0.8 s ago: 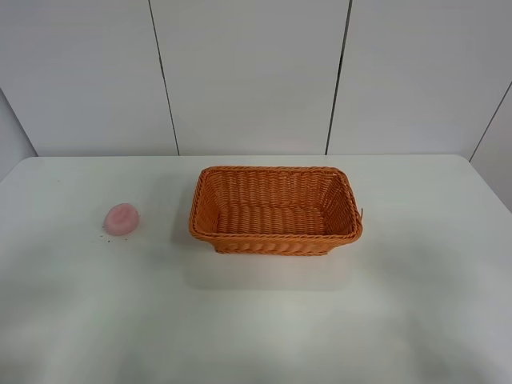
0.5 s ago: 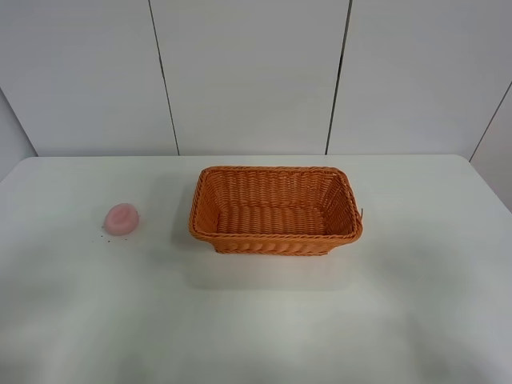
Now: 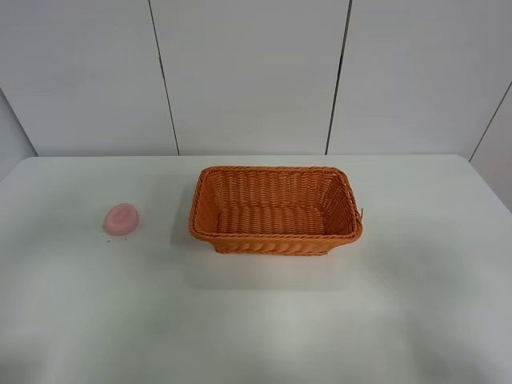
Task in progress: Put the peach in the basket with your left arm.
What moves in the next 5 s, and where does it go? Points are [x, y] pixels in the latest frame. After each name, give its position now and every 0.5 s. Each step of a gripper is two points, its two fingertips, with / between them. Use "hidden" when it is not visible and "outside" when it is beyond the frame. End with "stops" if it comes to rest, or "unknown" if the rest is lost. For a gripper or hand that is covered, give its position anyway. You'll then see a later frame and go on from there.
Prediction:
pink peach: [122, 219] [122, 219] [122, 219] [122, 220] [123, 222] [112, 204] [111, 165] [205, 157] [266, 204] [266, 219] [266, 222]
left gripper: outside outside [84, 188]/[122, 190] [95, 212]/[131, 214] [101, 223]/[131, 225] [102, 202]/[116, 206] [102, 162]/[116, 168] [198, 154]/[209, 160] [263, 201]/[271, 208] [252, 195]/[276, 207] [207, 171]/[245, 184]

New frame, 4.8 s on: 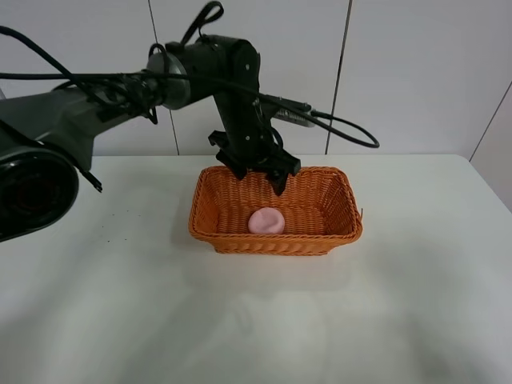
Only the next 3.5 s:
left gripper: [241, 178]/[278, 195] [157, 159]/[196, 167] [98, 146]/[138, 148] [65, 146]/[110, 146] [3, 153]/[62, 152] outside outside outside

